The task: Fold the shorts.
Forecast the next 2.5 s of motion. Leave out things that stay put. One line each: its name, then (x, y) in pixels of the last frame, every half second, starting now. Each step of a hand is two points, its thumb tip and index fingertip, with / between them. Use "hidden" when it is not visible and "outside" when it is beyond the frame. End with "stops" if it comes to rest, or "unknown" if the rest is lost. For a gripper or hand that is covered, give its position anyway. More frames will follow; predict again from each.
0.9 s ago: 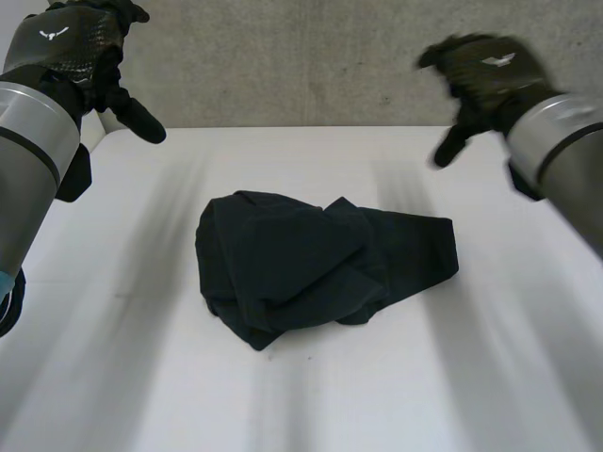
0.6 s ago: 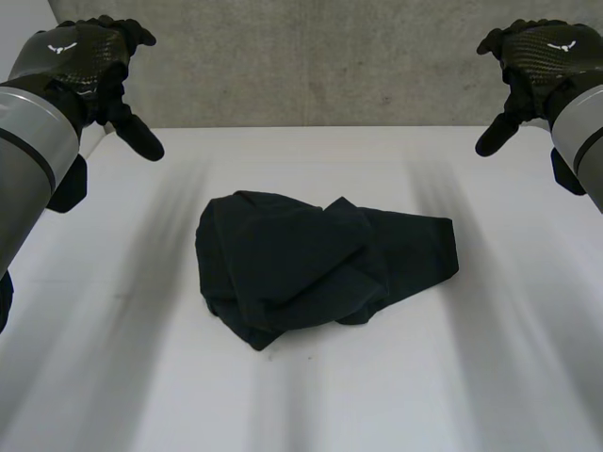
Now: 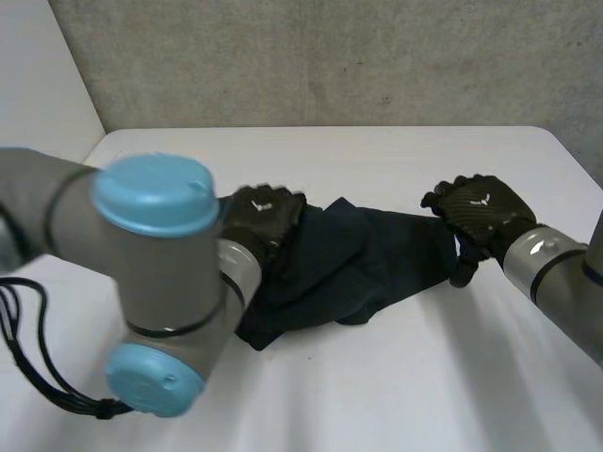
dark shorts: (314, 261) (280, 244) (257, 240) (266, 266) (264, 270) (334, 193)
left robot hand: (278, 264)/(302, 201) (132, 209)/(135, 151) (124, 168)/(123, 90) (271, 224)/(296, 135) (318, 250)/(338, 197) (290, 105)/(310, 42)
right robot hand: (457, 282)/(425, 202) (463, 284)/(435, 203) (458, 280)/(429, 200) (459, 286)/(431, 206) (464, 282)/(441, 202) (427, 225)/(426, 143)

